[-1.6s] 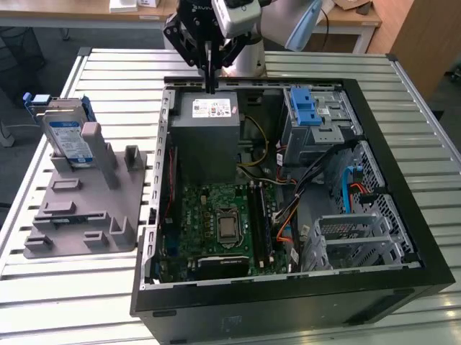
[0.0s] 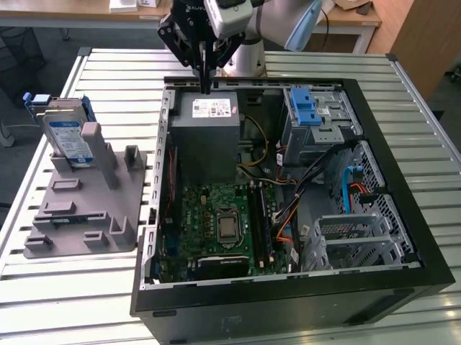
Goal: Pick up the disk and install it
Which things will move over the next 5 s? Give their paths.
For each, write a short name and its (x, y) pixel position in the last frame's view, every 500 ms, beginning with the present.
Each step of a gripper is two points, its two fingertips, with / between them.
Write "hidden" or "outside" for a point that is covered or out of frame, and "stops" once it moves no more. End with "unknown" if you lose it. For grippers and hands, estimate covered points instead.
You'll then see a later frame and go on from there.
gripper: (193, 123)/(190, 123) (190, 123)/(187, 123) (187, 123)/(184, 123) (183, 124)/(180, 123) (181, 124)/(177, 124) (178, 124)/(175, 124) (176, 124)/(173, 124) (175, 124)/(171, 124) (172, 125)/(169, 125) (167, 125)/(164, 125) (154, 125)/(150, 125)

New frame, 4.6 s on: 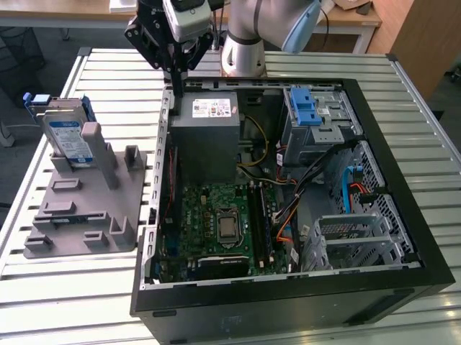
gripper: (164, 125)/(161, 125) (152, 125)/(148, 125) (142, 124)/(138, 124) (134, 124)/(131, 124) (126, 125)/(123, 125) (123, 125)/(120, 125) (123, 125)/(120, 125) (123, 125)/(120, 125) (123, 125)/(120, 125) (120, 125)/(117, 125) (114, 125)/(111, 125)

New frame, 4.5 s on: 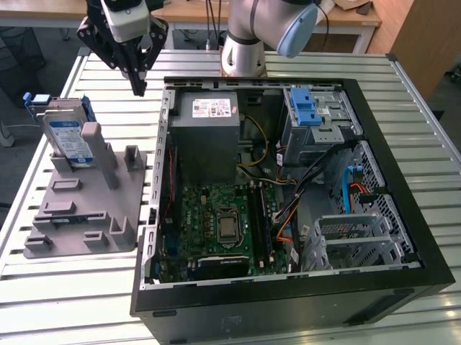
gripper: (120, 125)/(117, 125) (114, 125)/(111, 125) (112, 126)/(109, 126) (112, 126)/(108, 126) (111, 126)/(108, 126) (107, 126)/(103, 126) (93, 127)/(90, 127) (84, 126)/(81, 126) (75, 126)/(72, 126) (65, 127)/(62, 127) (54, 128)/(51, 128)

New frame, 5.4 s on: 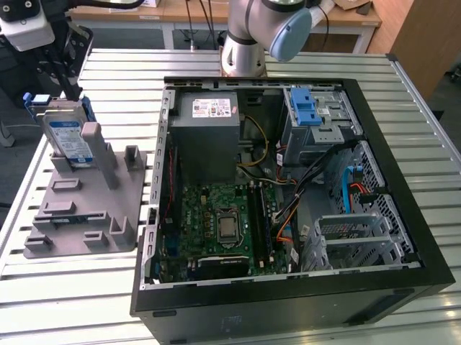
gripper: (46, 129)/(43, 129) (43, 130)/(40, 130) (36, 130)/(33, 130) (27, 131)/(24, 130) (17, 130)/(14, 130) (8, 129)/(4, 129) (5, 129)/(1, 129) stops

